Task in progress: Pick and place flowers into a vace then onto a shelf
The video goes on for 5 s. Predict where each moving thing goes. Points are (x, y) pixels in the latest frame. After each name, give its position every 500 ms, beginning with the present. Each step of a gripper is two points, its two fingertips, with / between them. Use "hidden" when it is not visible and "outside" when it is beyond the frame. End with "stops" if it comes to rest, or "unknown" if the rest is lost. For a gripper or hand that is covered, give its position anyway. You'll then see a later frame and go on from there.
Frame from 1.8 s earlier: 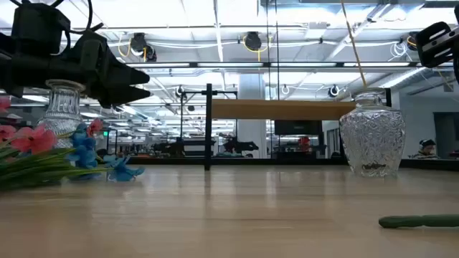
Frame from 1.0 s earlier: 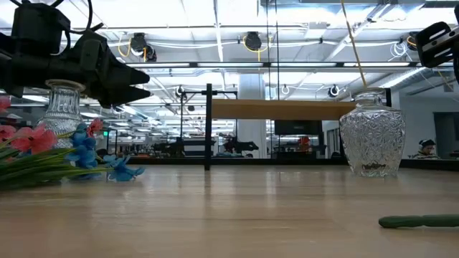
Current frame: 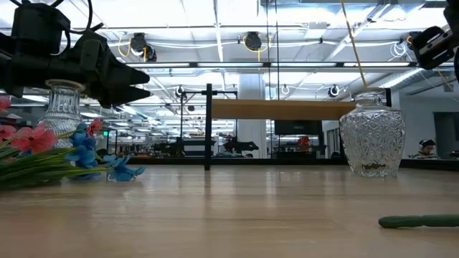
robot's left gripper: (151, 94)/(151, 79) (151, 99)/(152, 72) (151, 86)/(152, 59) (150, 76)/(152, 54) (152, 70)/(150, 44) (153, 68)/(149, 43) (152, 69)/(150, 46) (152, 70)/(150, 47) (152, 74)/(152, 52) stops
robot's right gripper: outside outside (384, 28)/(383, 28) (357, 15)/(357, 15) outside (334, 54)/(334, 54) (361, 83)/(361, 84) outside outside outside outside

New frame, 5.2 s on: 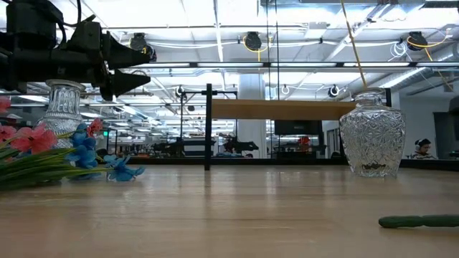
red artificial flower bunch with green stem: (420, 221) (405, 207) (389, 131) (403, 86) (403, 59) (404, 54) (408, 60) (415, 47) (418, 36) (409, 37) (412, 44)
robot's left gripper: (152, 79)/(152, 58) (152, 79)/(152, 59) (151, 80)/(153, 60) (151, 85)/(154, 66) (151, 85)/(154, 67) (151, 85)/(154, 68) (151, 85)/(154, 68) (151, 87)/(154, 71) (151, 84)/(154, 68) stops
robot's right gripper: outside outside outside (435, 85)/(434, 85) (415, 37)/(415, 37) (431, 42)/(431, 42) (445, 42)/(445, 42) outside outside outside (440, 9)/(440, 9)

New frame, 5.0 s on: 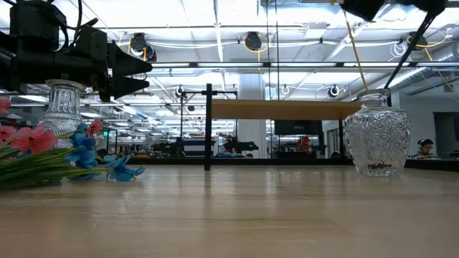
red artificial flower bunch with green stem: (413, 43) (393, 62) (376, 62) (376, 62) hidden hidden (422, 120) hidden (412, 179) (413, 169) (417, 117)
wide cut-glass vase: (377, 134) (379, 134) (366, 135) stops
robot's right gripper: (440, 7)/(440, 7) (415, 16)/(415, 16) (389, 26)/(389, 26) (391, 15)/(392, 16) (378, 22)/(395, 27) (430, 15)/(432, 26) outside outside outside outside outside

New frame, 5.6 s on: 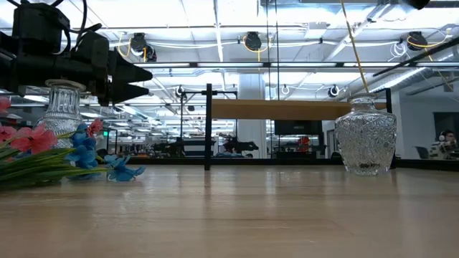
red artificial flower bunch with green stem: (423, 55) (404, 46) (385, 38) (368, 32) (357, 41) (347, 42) (324, 40) (295, 33) (273, 33) (282, 32) (308, 30)

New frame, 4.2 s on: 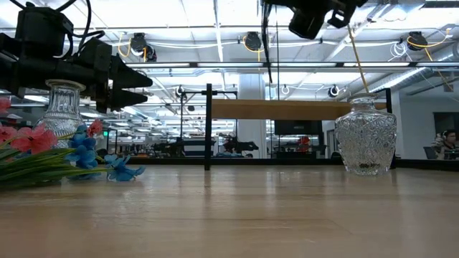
red artificial flower bunch with green stem: (266, 36) (293, 29) (318, 32) (343, 34) (350, 40) (356, 47) (358, 54) (353, 67) (352, 64) (349, 66) (344, 69)
robot's right gripper: outside outside outside outside outside (352, 19)/(352, 19) (352, 27)/(353, 26) (351, 25)/(355, 16) (352, 10)/(357, 7) (360, 0)/(364, 8) outside/(372, 5)

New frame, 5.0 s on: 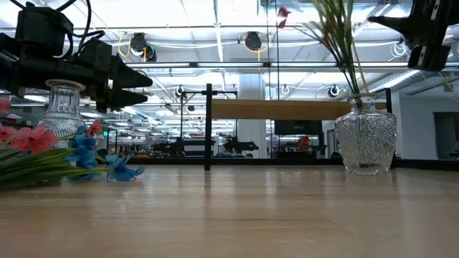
red artificial flower bunch with green stem: (344, 69) (363, 67) (355, 67) stops
robot's right gripper: outside/(372, 5) outside/(380, 2) outside outside outside outside outside outside outside outside outside

